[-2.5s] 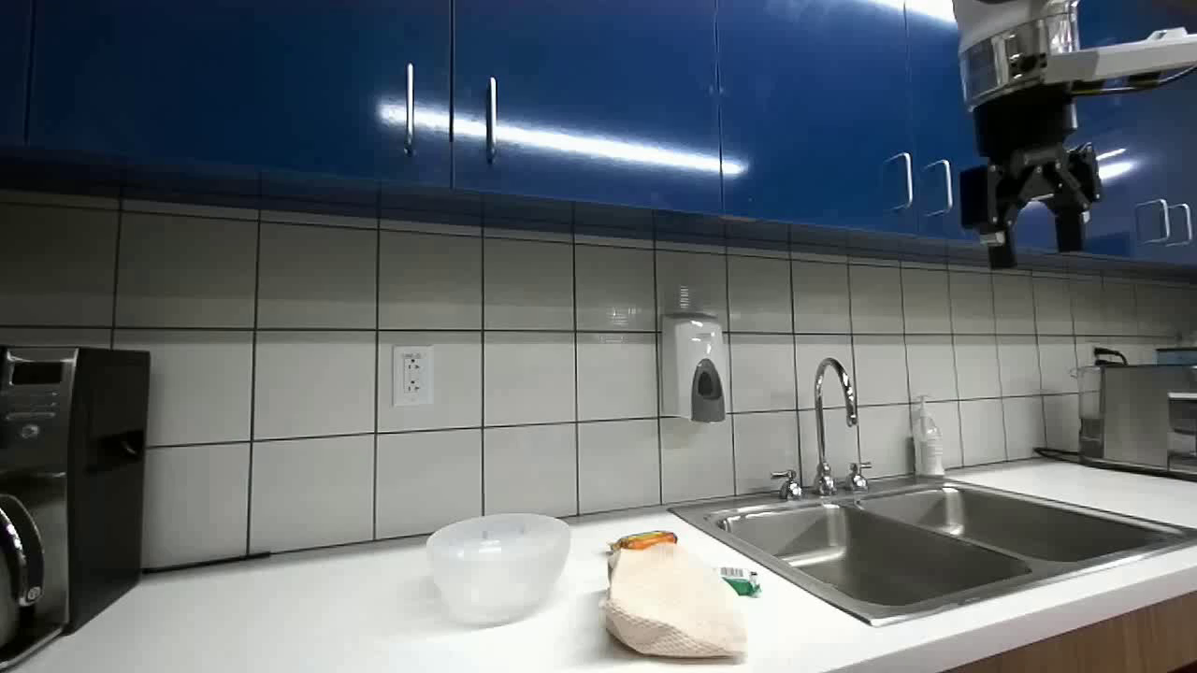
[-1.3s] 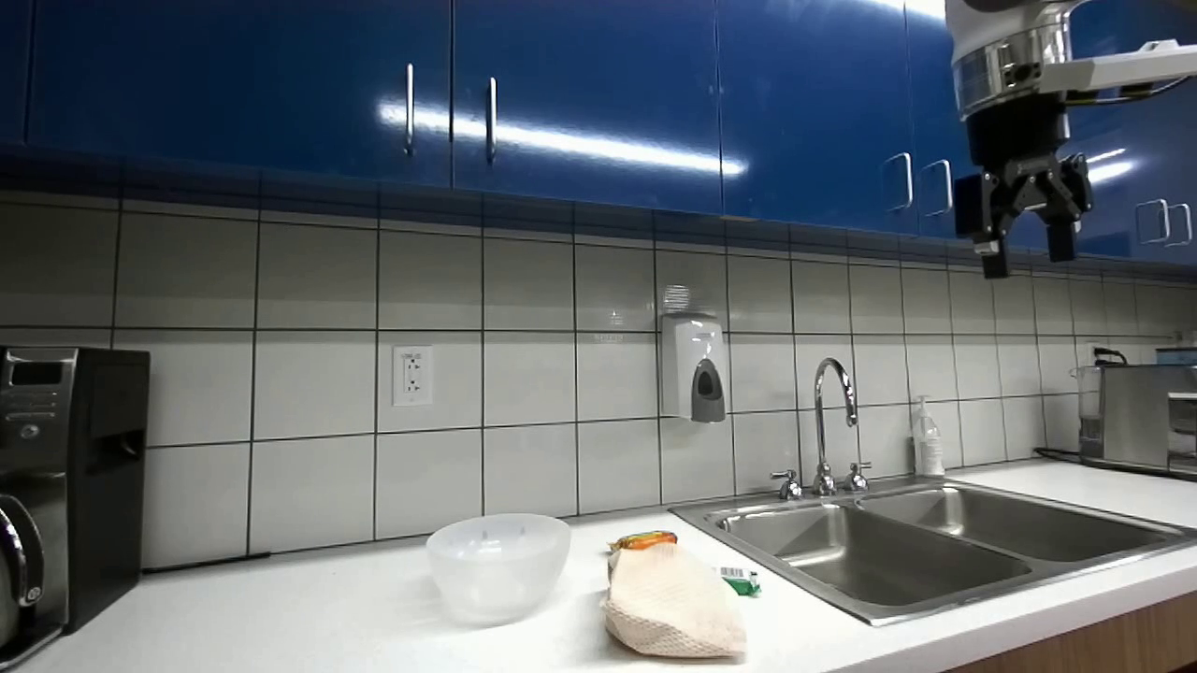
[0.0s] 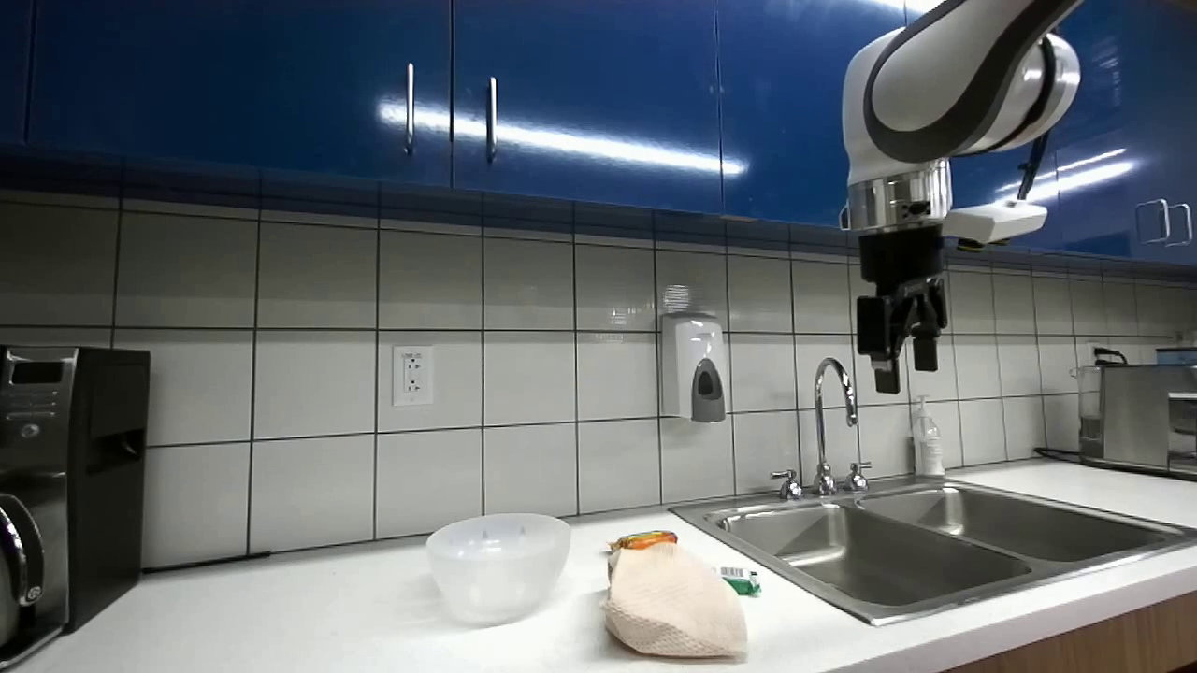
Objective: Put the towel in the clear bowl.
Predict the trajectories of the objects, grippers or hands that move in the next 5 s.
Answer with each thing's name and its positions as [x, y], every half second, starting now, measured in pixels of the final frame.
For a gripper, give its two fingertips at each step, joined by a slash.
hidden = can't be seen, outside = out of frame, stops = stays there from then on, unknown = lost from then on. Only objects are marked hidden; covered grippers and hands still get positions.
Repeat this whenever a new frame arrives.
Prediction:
gripper: [922, 371]/[892, 393] [880, 410]/[854, 434] [831, 428]/[810, 453] [795, 450]/[779, 477] [756, 476]/[746, 506] [733, 507]/[730, 538] [707, 532]/[706, 564] [678, 551]/[678, 584] [661, 565]/[664, 597] [660, 576]/[665, 609] [667, 591]/[673, 625]

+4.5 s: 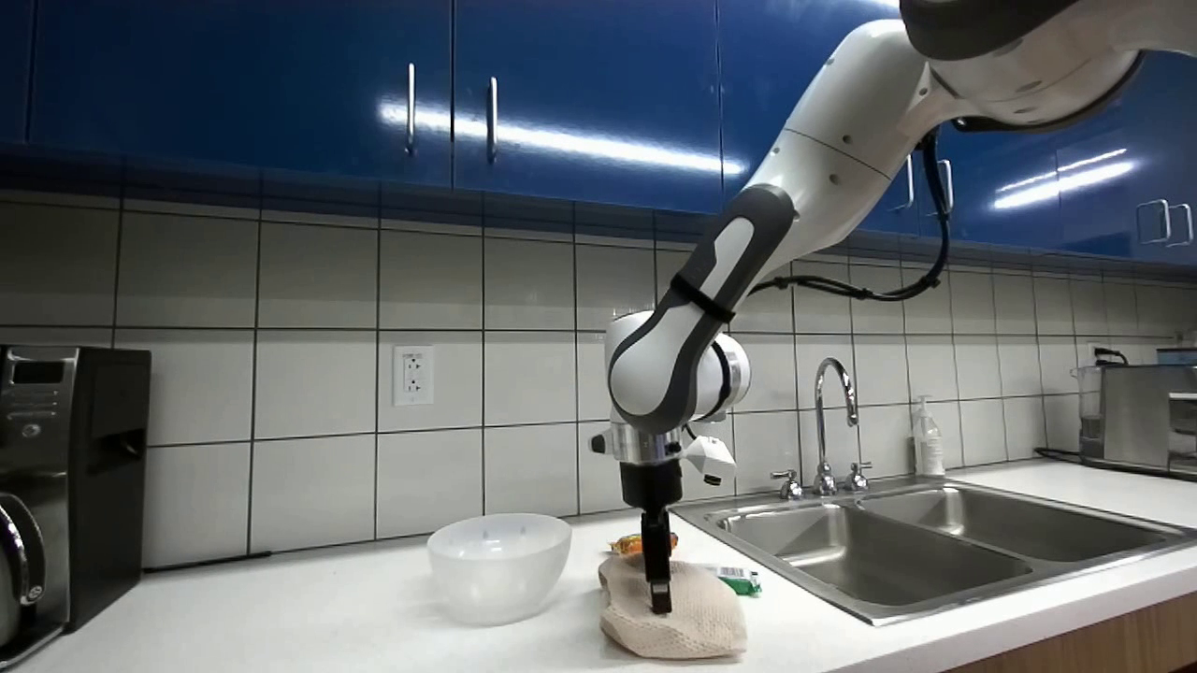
beige towel: [670, 609] [670, 612] [670, 613] [673, 610] [679, 608] [688, 588] [687, 549] [676, 507] [653, 492] [627, 486] [594, 487]
gripper: [660, 577]/[665, 610] [667, 592]/[673, 626] [672, 609]/[676, 628] [675, 616]/[675, 620] [679, 614]/[679, 618] [688, 584]/[689, 587] [689, 541]/[690, 545] [674, 500]/[675, 503] [654, 485]/[655, 489] [628, 478]/[628, 481] [593, 489]/[594, 492]

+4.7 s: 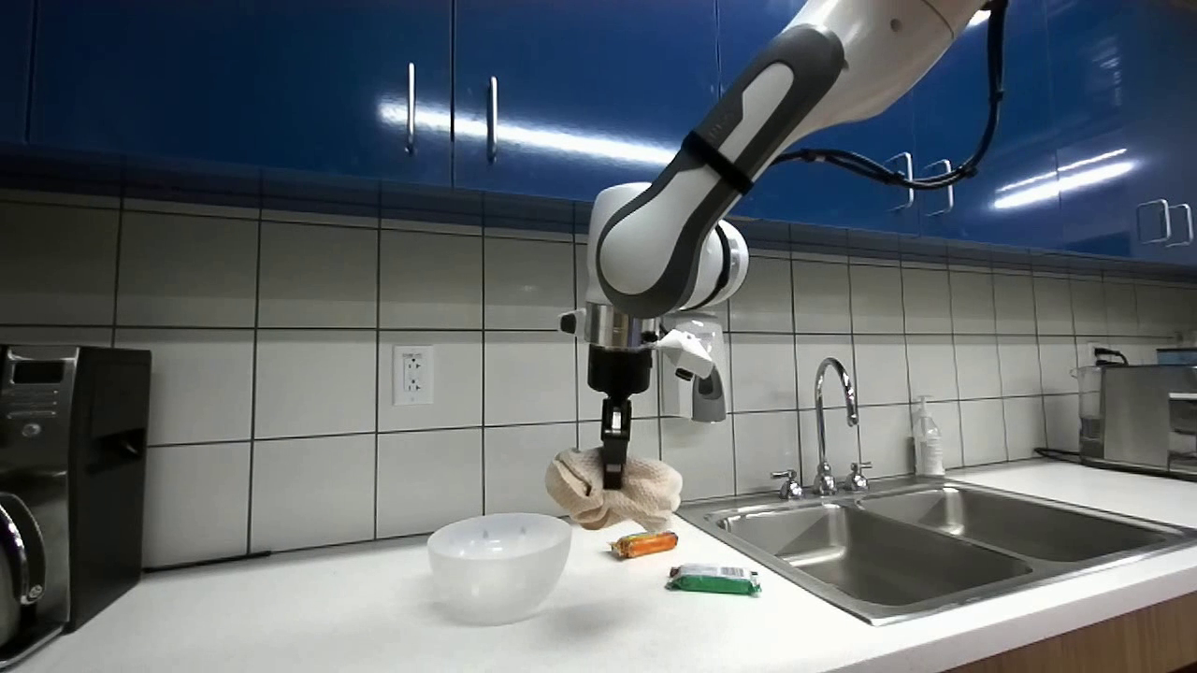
beige towel: [613, 488] [577, 486] [552, 490] [536, 499] [530, 502] [529, 503] [524, 523] [512, 561] stops
gripper: [613, 483]/[613, 487] [575, 482]/[575, 485] [548, 480]/[548, 483] [536, 493]/[534, 497] [529, 496]/[527, 499] [530, 496]/[528, 499] [530, 496]/[527, 502] [534, 482]/[521, 504] stops

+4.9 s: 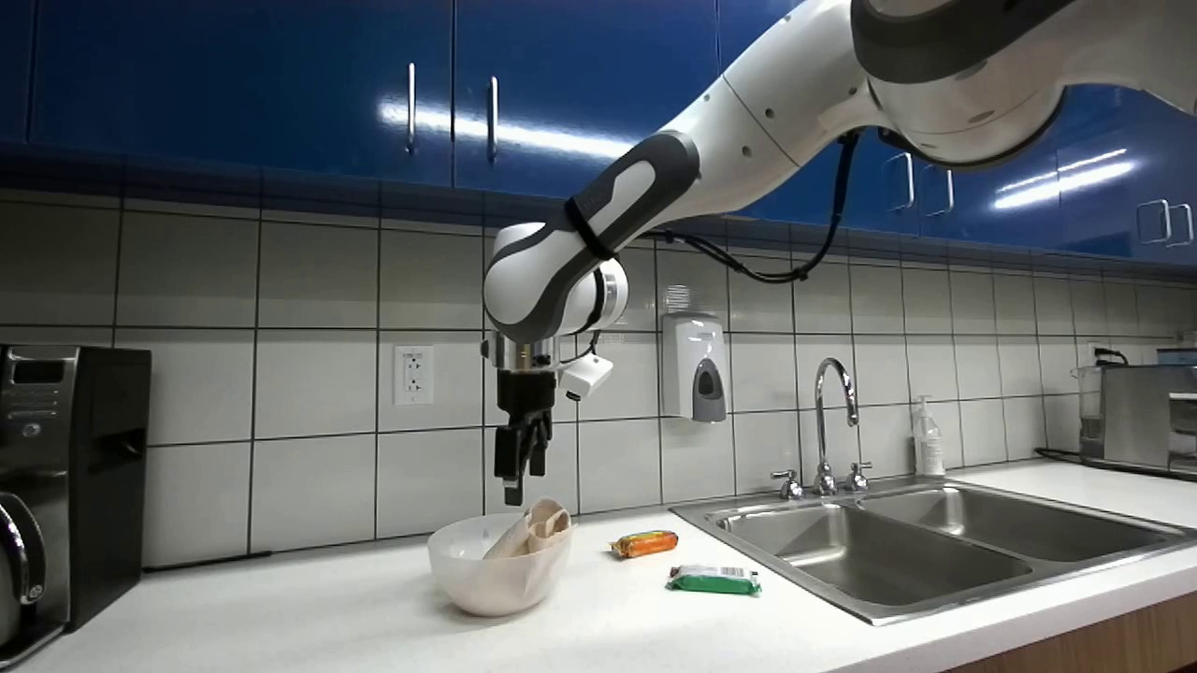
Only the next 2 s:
gripper: [535, 476]/[517, 504] [572, 491]/[557, 519] [635, 500]/[625, 531] [683, 498]/[677, 532] [725, 483]/[721, 518]

